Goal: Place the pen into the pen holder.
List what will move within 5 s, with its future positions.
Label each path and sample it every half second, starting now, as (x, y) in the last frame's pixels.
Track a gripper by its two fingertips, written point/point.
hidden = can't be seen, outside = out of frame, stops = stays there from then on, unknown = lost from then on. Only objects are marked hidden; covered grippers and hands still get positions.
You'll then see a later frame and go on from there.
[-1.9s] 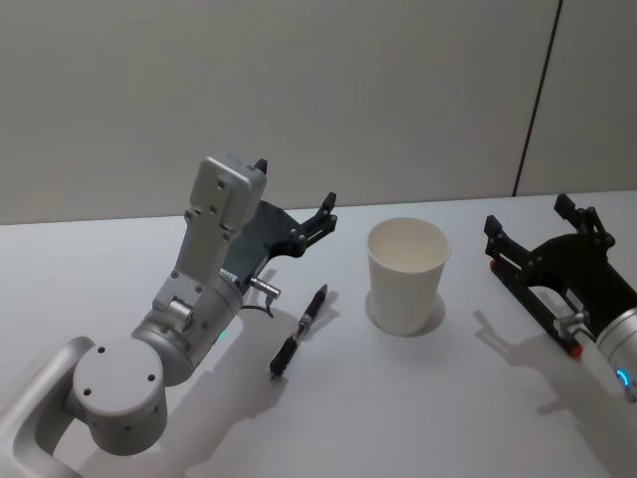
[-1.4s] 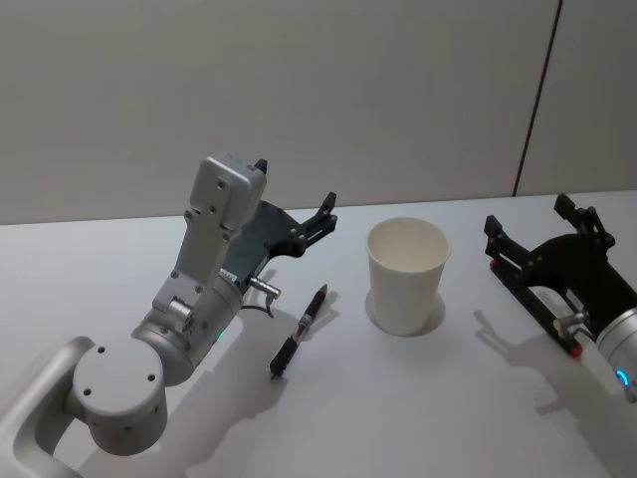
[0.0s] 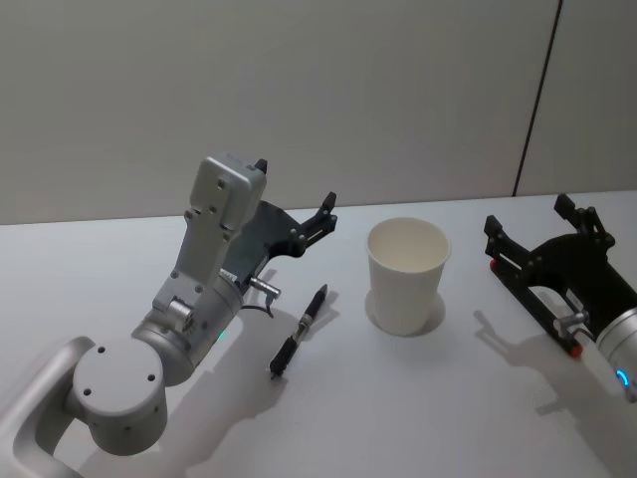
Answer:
robot's right gripper: (490, 221)/(557, 200) (490, 221)/(557, 200) (490, 221)/(557, 200) (490, 221)/(557, 200) (483, 227)/(549, 201) (490, 245)/(550, 216) (523, 233)/(580, 208) (539, 226)/(595, 206) (517, 239)/(571, 219) (501, 252)/(554, 232) (495, 265)/(548, 246)

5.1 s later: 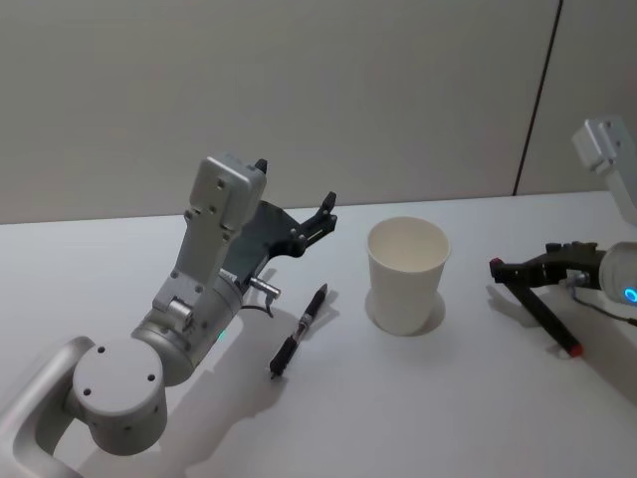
black marker with red ends: (536, 308) (536, 308) (536, 308) (536, 308) (537, 308) (538, 308) (536, 299) (532, 276) (527, 225) (521, 157) (488, 133)
robot's right gripper: (494, 268)/(547, 249) (488, 278)/(541, 260) (486, 283)/(538, 266) (488, 283)/(535, 269) (499, 280)/(523, 273) (508, 278)/(517, 275) (508, 278)/(517, 275) (504, 254)/(514, 250) (498, 194)/(509, 190) (493, 124)/(505, 119) (466, 93)/(478, 88)

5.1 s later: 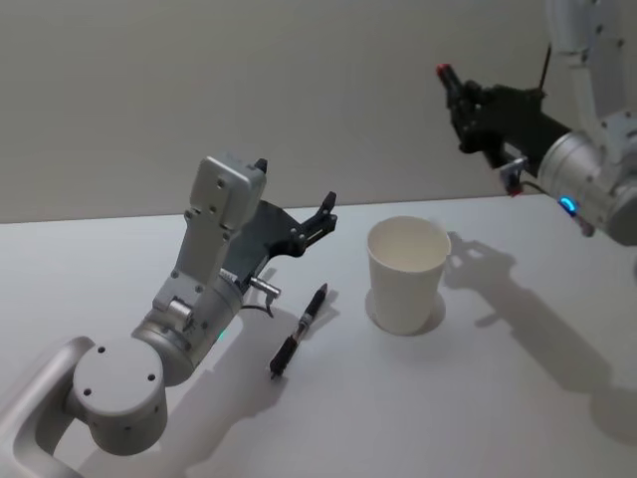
black marker with red ends: (480, 130) (454, 132) (427, 134) (401, 136) (397, 152) (390, 172) (388, 199) (388, 228) (387, 236) (385, 238) (384, 241)
white paper cup: (407, 275) (407, 275) (407, 275) (407, 275) (407, 275) (406, 274) (404, 272) (400, 269) (396, 267) (392, 265) (388, 262)
robot's right gripper: (452, 95)/(464, 89) (371, 91)/(383, 84) (358, 84)/(370, 76) (373, 95)/(386, 88) (370, 111)/(383, 104) (362, 136)/(374, 129) (358, 150)/(370, 144) (354, 156)/(370, 147) (337, 164)/(383, 139) (333, 160)/(397, 124) (403, 71)/(474, 38)

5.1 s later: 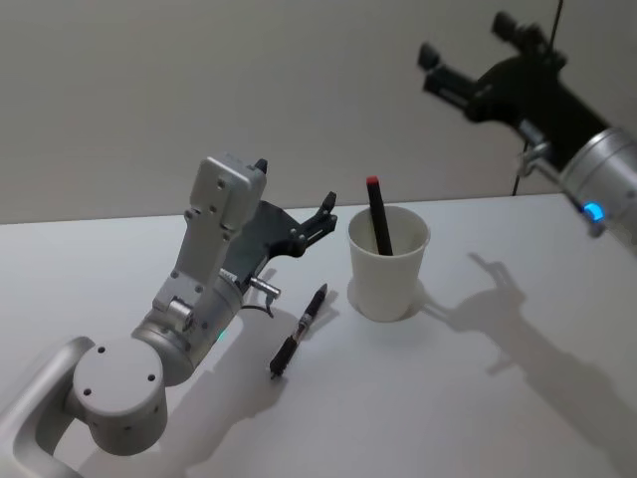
robot's left gripper: (264, 168)/(328, 200) (264, 168)/(328, 200) (264, 168)/(328, 200) (264, 168)/(328, 200) (264, 168)/(328, 200) (264, 168)/(328, 200) (264, 168)/(328, 200) (264, 168)/(328, 200) (266, 169)/(329, 202) (275, 183)/(336, 217) (268, 234)/(329, 264)
robot's right gripper: (422, 53)/(493, 22) outside outside outside outside outside (502, 32)/(574, 7) (494, 142)/(563, 120) (490, 218)/(557, 196) stops

